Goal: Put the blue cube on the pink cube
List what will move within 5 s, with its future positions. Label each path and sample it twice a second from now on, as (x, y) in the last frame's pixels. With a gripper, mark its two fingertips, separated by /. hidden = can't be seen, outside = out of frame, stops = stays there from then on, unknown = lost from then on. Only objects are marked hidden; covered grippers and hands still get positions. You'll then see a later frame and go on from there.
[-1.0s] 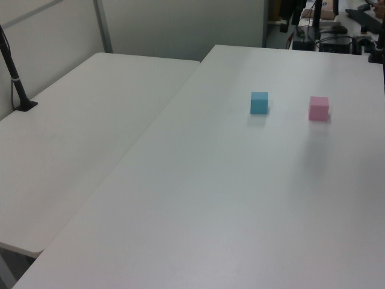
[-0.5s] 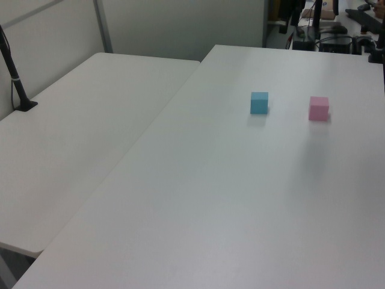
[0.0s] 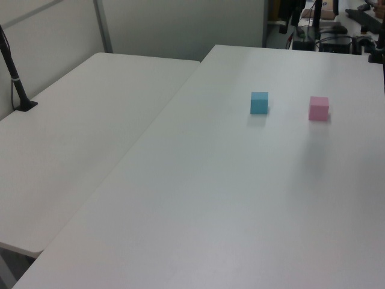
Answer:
blue cube: (259, 103) (259, 103) (259, 103) (259, 103) (259, 102) (265, 85) (301, 73) (323, 84) (320, 88) (319, 95) (319, 95)
gripper: (294, 26)/(283, 33) (293, 31)/(291, 42) (273, 59)/(271, 72) (269, 83)/(265, 97) (265, 92)/(260, 105) (268, 80)/(263, 89) (317, 52)/(315, 61) (324, 78)/(324, 87) (322, 81)/(321, 90) (320, 83)/(318, 94) (320, 70)/(318, 83)

